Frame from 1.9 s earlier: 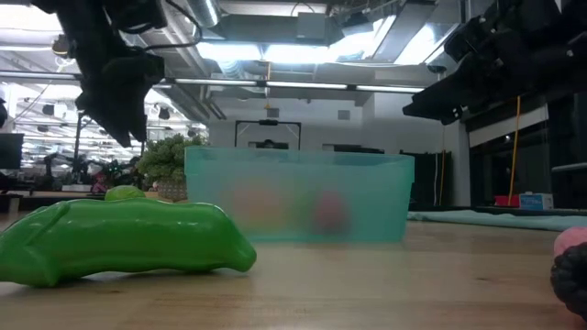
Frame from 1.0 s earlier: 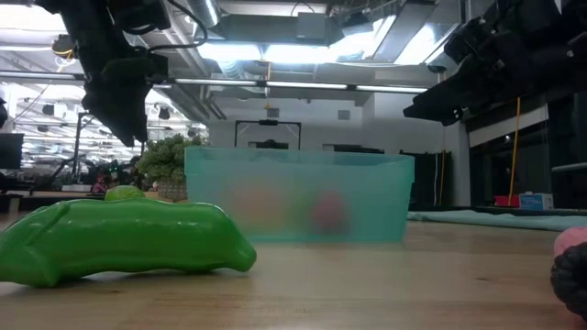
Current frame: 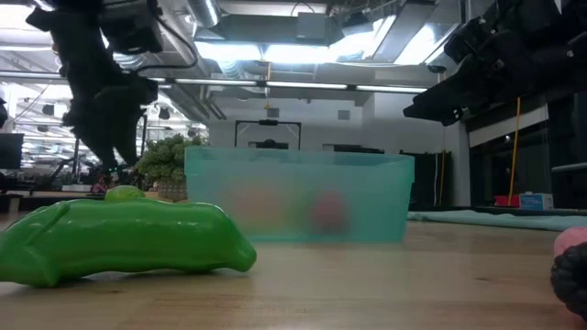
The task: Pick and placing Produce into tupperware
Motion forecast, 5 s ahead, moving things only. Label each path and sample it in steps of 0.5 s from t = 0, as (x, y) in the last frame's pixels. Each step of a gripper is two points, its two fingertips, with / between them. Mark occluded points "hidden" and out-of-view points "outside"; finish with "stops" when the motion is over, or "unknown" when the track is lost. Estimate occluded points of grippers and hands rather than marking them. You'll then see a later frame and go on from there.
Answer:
green lime: (125, 202) (125, 202) (125, 202) (125, 202) (125, 202) (125, 202) (124, 202) (124, 202) (124, 199) (128, 183) (164, 134)
robot's left gripper: (114, 168)/(132, 165) (120, 181)/(140, 176) (119, 181)/(141, 176) (117, 196)/(141, 196) (123, 206)/(147, 209) (125, 206)/(148, 209) (123, 207)/(142, 210) (124, 207)/(140, 210) (123, 207)/(138, 210) (129, 197)/(142, 199) (171, 141)/(179, 138)

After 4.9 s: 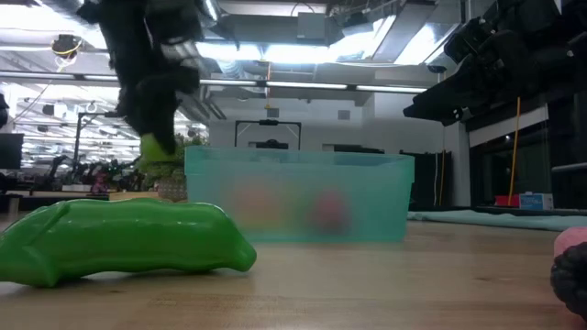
green lime: (160, 148) (181, 82) (199, 46) (220, 38) (254, 48) (267, 56) (274, 63) (271, 68) (268, 72) (269, 95) (276, 143)
robot's left gripper: (162, 156)/(171, 154) (188, 92)/(194, 82) (212, 58)/(210, 45) (228, 49)/(225, 35) (270, 56)/(266, 40) (287, 57)/(284, 40) (288, 71)/(284, 54) (282, 85)/(278, 70) (276, 89)/(272, 74) (279, 103)/(275, 90) (281, 156)/(278, 151)

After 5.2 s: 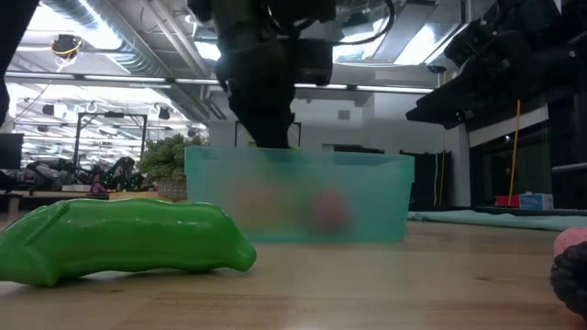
green lime: (279, 164) (288, 199) (293, 206) (293, 207) (301, 209) stops
round red fruit: (329, 213) (338, 213) (345, 213) stops
robot's left gripper: (287, 173)/(285, 170) (291, 198)/(290, 199) (292, 205)/(292, 207) (288, 205)/(289, 204) (282, 207)/(282, 206) (281, 152)/(274, 142) (267, 79)/(254, 61) (211, 94)/(193, 76) (186, 85)/(166, 65) (182, 78)/(157, 54) (177, 71)/(151, 44)
robot's right gripper: (417, 106)/(407, 118) (419, 106)/(408, 117) (419, 105)/(408, 117) (419, 105)/(408, 117) (419, 105)/(408, 117) (419, 105)/(408, 117) (419, 105)/(408, 117) (424, 100)/(410, 113) (436, 100)/(422, 115) (515, 101)/(493, 124) outside/(573, 152)

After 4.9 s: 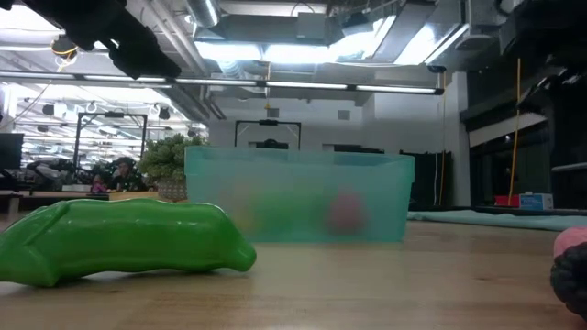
robot's left gripper: (179, 73)/(155, 47) (169, 60)/(136, 27) stops
robot's right gripper: outside/(566, 157) outside outside outside outside outside outside outside outside outside outside

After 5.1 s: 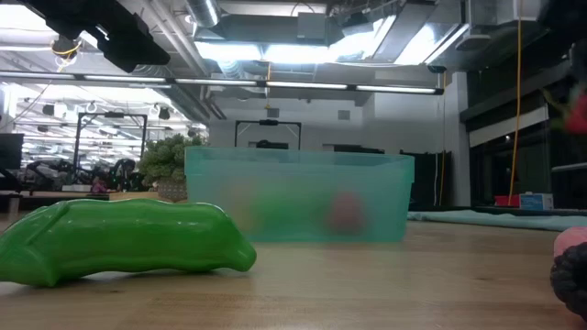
red strawberry: (578, 114) (517, 76) (495, 64) (467, 55) (412, 61) (358, 67) (325, 77) (319, 85) hidden hidden hidden
robot's left gripper: (167, 61)/(133, 28) (167, 61)/(133, 28) (168, 60)/(133, 28) (176, 53)/(138, 24) (174, 61)/(136, 36) (174, 61)/(136, 36) (173, 61)/(134, 35) (173, 61)/(133, 35) (172, 63)/(132, 37) (171, 68)/(130, 44) (170, 68)/(130, 45)
robot's right gripper: outside/(582, 138) (515, 77)/(505, 91) (494, 37)/(478, 53) (467, 50)/(453, 64) (412, 56)/(404, 67) (348, 59)/(343, 70) (308, 82)/(306, 91) (317, 82)/(313, 91) (310, 113)/(305, 119) (313, 173)/(307, 173) (316, 191)/(311, 189)

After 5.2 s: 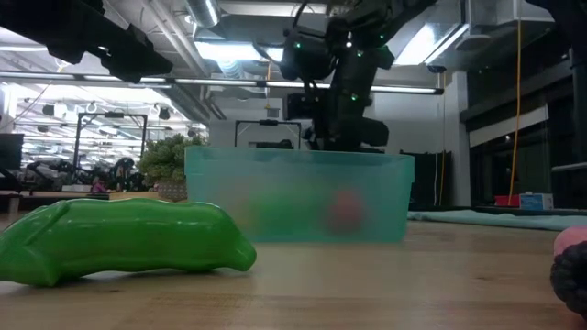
robot's left gripper: (170, 68)/(130, 45) (170, 68)/(130, 45) (170, 69)/(130, 46) (169, 73)/(128, 51) (167, 77)/(126, 56) (169, 71)/(129, 51) (171, 67)/(130, 45) (178, 45)/(139, 15) (179, 37)/(142, 1) (143, 46)/(102, 7) outside
robot's right gripper: (320, 197)/(315, 195) (320, 204)/(315, 200) (317, 204)/(311, 200) (307, 176)/(305, 175) (313, 126)/(311, 130) (370, 61)/(364, 71) (428, 43)/(418, 54) (433, 56)/(422, 66) stops

